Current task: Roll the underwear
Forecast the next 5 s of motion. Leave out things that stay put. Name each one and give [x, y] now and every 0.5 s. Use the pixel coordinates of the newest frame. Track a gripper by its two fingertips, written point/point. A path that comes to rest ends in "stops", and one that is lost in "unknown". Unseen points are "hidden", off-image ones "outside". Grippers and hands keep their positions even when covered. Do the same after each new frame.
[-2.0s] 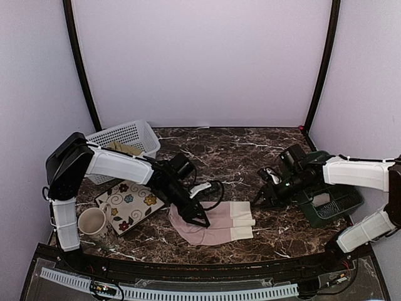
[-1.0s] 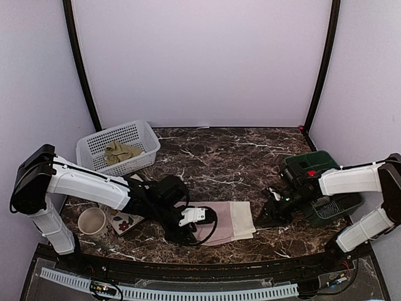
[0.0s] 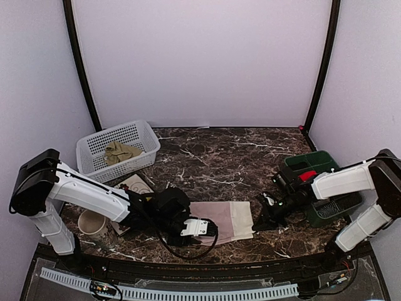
robot's left gripper: [201, 232]/[199, 243] [200, 235]/[200, 238] [198, 234]/[198, 234] [194, 239]/[194, 239] [194, 238]/[192, 249] [186, 192]/[191, 203] [182, 208]/[186, 215] [172, 213]/[177, 220] [178, 201]/[182, 205] [176, 207]/[176, 208] [171, 201]/[175, 207]
robot's right gripper: [253, 229]/[253, 229] [252, 230]/[252, 230] [252, 224]/[252, 224] [251, 232]/[251, 232] [251, 232]/[257, 233] [235, 205]/[243, 206] [228, 211]/[235, 211] [230, 213]/[236, 213] stops

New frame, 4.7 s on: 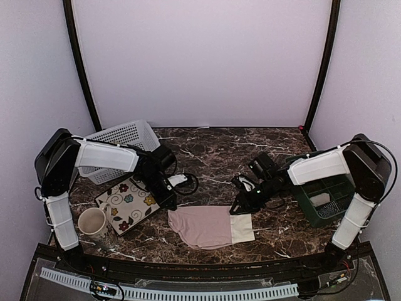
pink underwear with cream waistband: [212, 226] [213, 226] [213, 224] [211, 220] stops
robot's left gripper: [172, 206]/[175, 209] [176, 198]/[181, 204] [177, 209]/[180, 214] [175, 197]/[181, 206] [183, 212]/[183, 228] [194, 230]/[191, 244] [195, 235]/[193, 244] [195, 240]/[195, 241] [197, 236]/[197, 238] [198, 232]/[197, 234] [200, 227]/[200, 228]
robot's right gripper: [232, 214]/[238, 214] [233, 212]/[239, 212] [235, 213]/[241, 213] [234, 201]/[241, 201] [248, 206]/[253, 203] [249, 206]/[254, 202] [259, 175]/[279, 166] [258, 201]/[264, 190] [250, 231]/[251, 218] [247, 249]/[245, 237] [245, 246]/[243, 234]

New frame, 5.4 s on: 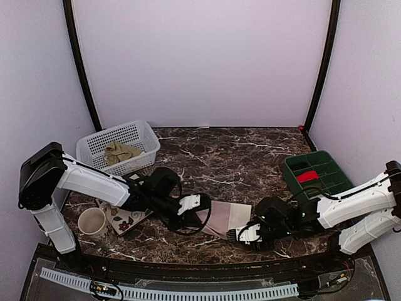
pink underwear with cream waistband: [213, 217] [212, 216] [212, 216] [212, 216] [211, 214] [209, 213] [209, 211] [210, 210] stops
robot's left gripper: [201, 224]/[201, 225] [202, 219]/[203, 220] [201, 218]/[202, 218] [201, 216]/[202, 217] [202, 210]/[202, 211] [202, 202]/[202, 203] [202, 199]/[202, 200] [202, 199]/[202, 200] [202, 194]/[203, 198] [189, 169]/[198, 184] [174, 158]/[191, 174]
robot's right gripper: [244, 244]/[243, 233] [243, 243]/[242, 232] [243, 242]/[242, 232] [242, 236]/[242, 232] [245, 224]/[245, 224] [244, 215]/[244, 215] [244, 212]/[244, 212] [245, 210]/[245, 210] [245, 209]/[245, 207] [248, 198]/[257, 182] [240, 168]/[259, 152]

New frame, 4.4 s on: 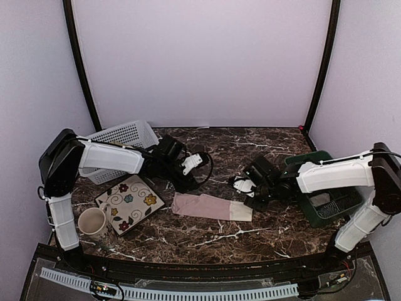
pink underwear with cream waistband: [211, 208] [211, 208] [211, 208] [211, 208] [217, 199] [220, 196] [217, 198] [212, 205] stops
robot's left gripper: [193, 177]/[199, 188] [176, 154]/[192, 171] [168, 190]/[182, 209] [167, 194]/[180, 215] [173, 175]/[187, 194] [174, 162]/[190, 179] [167, 162]/[185, 177] [158, 173]/[175, 190] [162, 190]/[174, 208] [181, 221]/[185, 232] [197, 228]/[199, 237]
robot's right gripper: [248, 203]/[254, 189] [245, 168]/[265, 151] [237, 191]/[253, 181] [235, 193]/[249, 187] [241, 195]/[254, 193] [242, 201]/[250, 202] [241, 209]/[245, 210] [214, 237]/[218, 239] [217, 235]/[224, 237] [221, 210]/[227, 210] [227, 204]/[232, 204]

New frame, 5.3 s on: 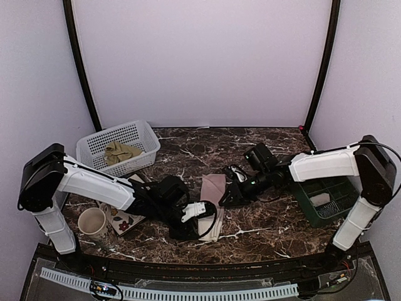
robot's left gripper: [197, 228]/[199, 238] [187, 220]/[189, 232] [198, 229]/[195, 243] [206, 232]/[204, 239] [205, 245]/[205, 246] [209, 243]/[208, 244] [209, 226]/[209, 226] [209, 216]/[209, 217] [204, 204]/[206, 213] [193, 205]/[195, 217] [202, 222]/[200, 235]
robot's right gripper: [219, 205]/[224, 205] [210, 225]/[214, 225] [212, 225]/[215, 225] [212, 225]/[215, 225] [211, 232]/[214, 230] [220, 221]/[224, 219] [230, 211]/[234, 210] [230, 212]/[235, 211] [226, 210]/[231, 210] [211, 217]/[215, 217] [206, 219]/[209, 218]

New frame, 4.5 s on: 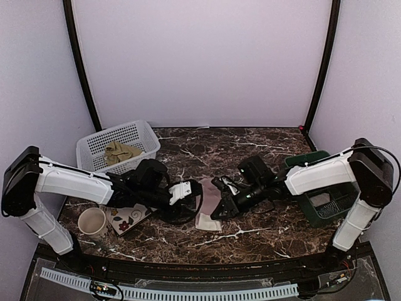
pink underwear with cream waistband: [209, 204] [209, 205] [208, 206] [207, 208] [206, 212] [206, 213] [206, 213] [207, 215] [210, 218] stops
robot's left gripper: [193, 203]/[195, 215] [202, 222]/[200, 235] [205, 221]/[203, 231] [204, 230]/[203, 232] [205, 236]/[204, 238] [205, 236]/[205, 237] [205, 236]/[204, 237] [204, 234]/[203, 237] [185, 209]/[186, 218] [190, 215]/[190, 230] [203, 234]/[200, 248]
robot's right gripper: [212, 217]/[216, 217] [206, 219]/[209, 218] [206, 219]/[208, 219] [213, 218]/[217, 216] [233, 221]/[238, 208] [223, 246]/[225, 231] [211, 243]/[212, 229] [210, 238]/[210, 237] [210, 243]/[210, 242] [212, 241]/[212, 240] [212, 239]/[213, 239]

